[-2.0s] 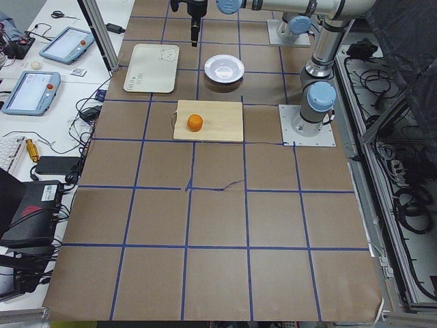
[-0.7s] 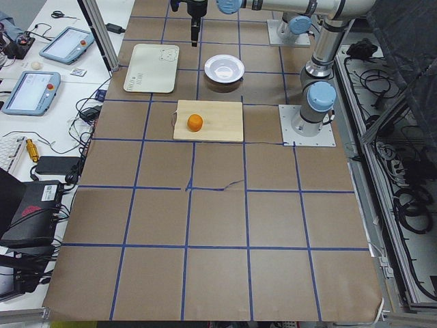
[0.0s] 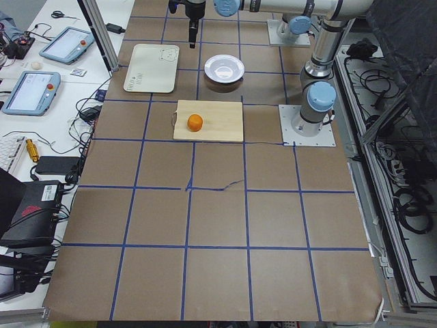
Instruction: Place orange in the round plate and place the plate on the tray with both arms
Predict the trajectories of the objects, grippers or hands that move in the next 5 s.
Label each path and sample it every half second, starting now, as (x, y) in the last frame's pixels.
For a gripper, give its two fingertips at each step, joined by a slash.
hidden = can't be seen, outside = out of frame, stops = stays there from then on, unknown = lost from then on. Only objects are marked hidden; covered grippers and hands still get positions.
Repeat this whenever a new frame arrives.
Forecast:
orange: (195, 122) (195, 122) (195, 122) (195, 122) (194, 122) (194, 122) (194, 122) (201, 102) (209, 79) (218, 55) (227, 62)
robot's left gripper: (193, 48)/(195, 34) (192, 49)/(194, 35) (181, 63)/(183, 49) (178, 92)/(180, 78) (191, 117)/(192, 104) (194, 127)/(196, 115) (194, 127)/(195, 116) (192, 114)/(192, 102) (198, 82)/(196, 71) (221, 61)/(219, 52) (230, 69)/(228, 60)

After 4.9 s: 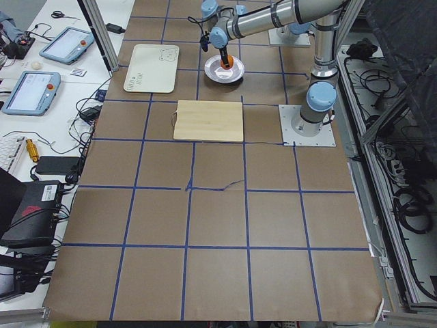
robot's left gripper: (229, 67)/(228, 59) (230, 71)/(228, 60) (218, 60)/(215, 48) (204, 50)/(203, 37) (195, 52)/(194, 38) stops
robot's right gripper: outside outside outside (207, 16)/(209, 9) (207, 39)/(209, 36) (208, 52)/(210, 50) (212, 60)/(213, 58) (215, 64)/(215, 62) (216, 64)/(217, 62) (219, 66)/(219, 64) (219, 66)/(219, 65)

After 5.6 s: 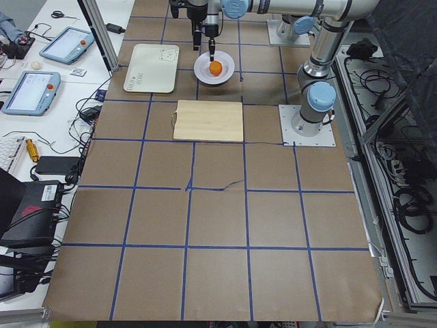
orange: (216, 68) (202, 59) (189, 49) (170, 50) (159, 54) (155, 59) stops
white round plate: (214, 68) (200, 59) (186, 50) (167, 51) (157, 55) (153, 61) stops
robot's right gripper: (212, 61)/(212, 61) (201, 54)/(201, 54) (188, 44)/(188, 44) (170, 45)/(170, 45) (159, 53)/(159, 53) (158, 57)/(158, 57) (157, 55)/(158, 55) (154, 45)/(158, 44) (159, 26)/(165, 24) (182, 7)/(187, 1) outside

